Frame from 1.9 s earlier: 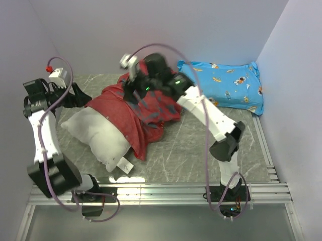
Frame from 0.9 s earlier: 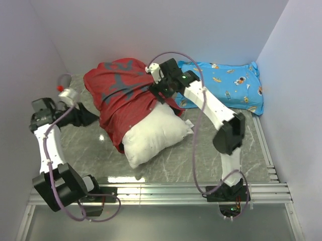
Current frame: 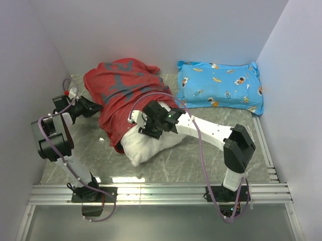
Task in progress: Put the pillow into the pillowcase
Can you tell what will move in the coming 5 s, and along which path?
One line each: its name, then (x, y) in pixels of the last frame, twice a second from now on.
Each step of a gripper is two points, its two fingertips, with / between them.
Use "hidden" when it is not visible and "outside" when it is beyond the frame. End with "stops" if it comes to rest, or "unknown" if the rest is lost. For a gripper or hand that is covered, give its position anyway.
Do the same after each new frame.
white pillow: (138, 113) (129, 111) (127, 108) (121, 111) (119, 111) (116, 109) (116, 108) (117, 108) hidden hidden (105, 102)
red patterned pillowcase: (126, 94) (108, 100) (109, 95) (103, 97) (102, 97) (105, 97) (106, 96) (107, 95) (104, 96) (100, 98) (101, 100)
robot's left gripper: (102, 107)/(103, 106) (108, 127)/(108, 127) (89, 103)/(97, 102) (131, 81)/(143, 91) (144, 89)/(144, 89) (171, 101)/(171, 101) (116, 92)/(126, 98) (100, 133)/(110, 144) (117, 140)/(117, 140) (138, 144)/(138, 144) (124, 137)/(124, 137)
robot's right gripper: (151, 136)/(153, 129) (148, 118)/(148, 118) (147, 116)/(157, 112) (169, 121)/(180, 125) (159, 122)/(161, 124) (151, 106)/(151, 106) (161, 109)/(166, 115) (144, 144)/(151, 149) (134, 134)/(134, 134) (124, 124)/(125, 128) (152, 144)/(158, 145)

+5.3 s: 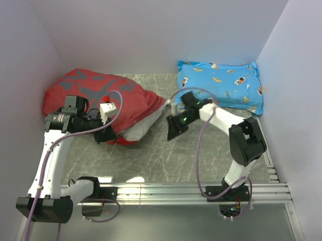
white pillow: (107, 103) (108, 104) (109, 107) (110, 106) (111, 98) (111, 92) (111, 90) (115, 79) (128, 69) (140, 74) (137, 83)
red patterned pillowcase: (102, 100) (103, 101) (102, 103) (102, 102) (102, 95) (100, 91) (98, 89) (108, 80) (126, 72) (139, 78) (136, 84)
robot's left gripper: (118, 137)/(118, 137) (106, 132)/(106, 132) (95, 124)/(95, 124) (92, 119)/(92, 119) (87, 86)/(87, 86) (77, 74)/(77, 74) (76, 71)/(76, 71) (74, 72)/(74, 72) (48, 28)/(48, 28) (40, 20)/(40, 21) (20, 7)/(20, 7)
robot's right gripper: (168, 139)/(173, 137) (171, 97)/(177, 92) (157, 113)/(160, 106) (166, 110)/(166, 110) (182, 89)/(186, 83) (167, 123)/(173, 121) (152, 102)/(158, 103) (157, 97)/(157, 97) (191, 28)/(191, 28) (224, 14)/(224, 14) (227, 13)/(227, 13)

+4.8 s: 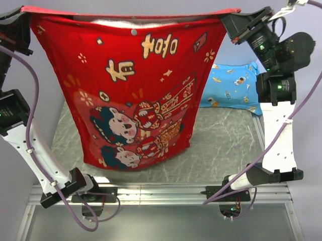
red patterned pillowcase: (133, 87) (135, 84) (133, 84) (129, 77) (130, 80) (131, 83) (130, 92) (128, 102) (127, 114) (127, 124) (129, 123)
robot's left gripper: (24, 8)/(24, 8) (13, 4)/(14, 4) (58, 29)/(58, 29) (36, 17)/(36, 17) outside outside outside outside (58, 48)/(58, 48) (43, 77)/(61, 76) (89, 118)/(97, 124)
robot's right gripper: (223, 11)/(223, 11) (217, 0)/(217, 0) (198, 33)/(198, 33) (236, 26)/(236, 26) outside (224, 5)/(224, 5) (264, 33)/(264, 33) (236, 28)/(236, 28) (175, 33)/(179, 33) (181, 61)/(194, 56) (182, 103)/(193, 95)

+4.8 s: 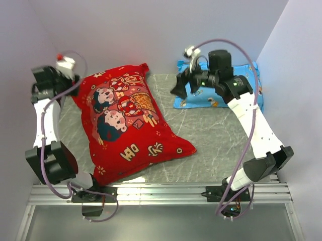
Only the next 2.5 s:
red patterned pillowcase: (127, 124) (132, 123) (137, 122) (134, 115) (127, 103) (119, 91)
robot's left gripper: (67, 85)/(80, 89) (119, 129)/(124, 140) (104, 105)/(114, 110) (89, 112)/(102, 113) (101, 121)/(114, 120) (108, 98)/(122, 96)
robot's right gripper: (171, 91)/(182, 81) (195, 123)/(205, 115) (194, 147)/(202, 139) (161, 106)/(170, 97) (184, 101)/(195, 94) (201, 100)/(214, 94)

